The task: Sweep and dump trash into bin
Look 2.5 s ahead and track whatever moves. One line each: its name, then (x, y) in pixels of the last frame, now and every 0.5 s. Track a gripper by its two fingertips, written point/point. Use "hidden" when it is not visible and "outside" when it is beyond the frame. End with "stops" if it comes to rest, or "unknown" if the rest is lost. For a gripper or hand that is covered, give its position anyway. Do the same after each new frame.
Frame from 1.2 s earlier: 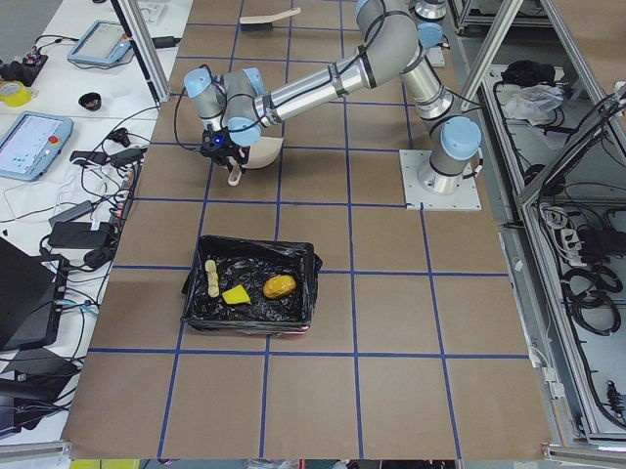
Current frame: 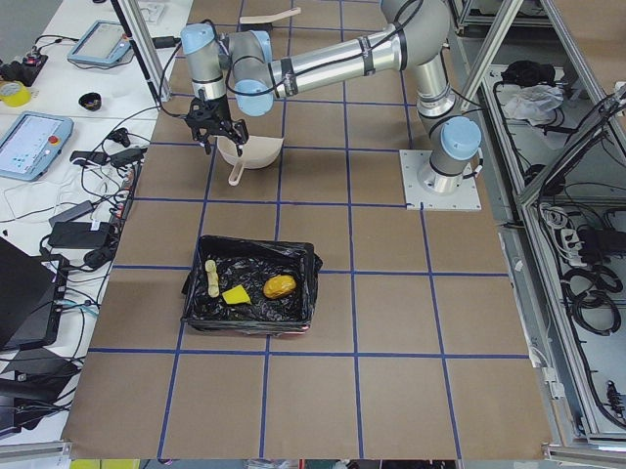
black two-finger gripper: (208, 153)/(240, 156) (227, 121)/(253, 131) (246, 90)/(265, 106) (264, 69)/(274, 88) (278, 60)/(281, 79) (292, 52)/(289, 70)

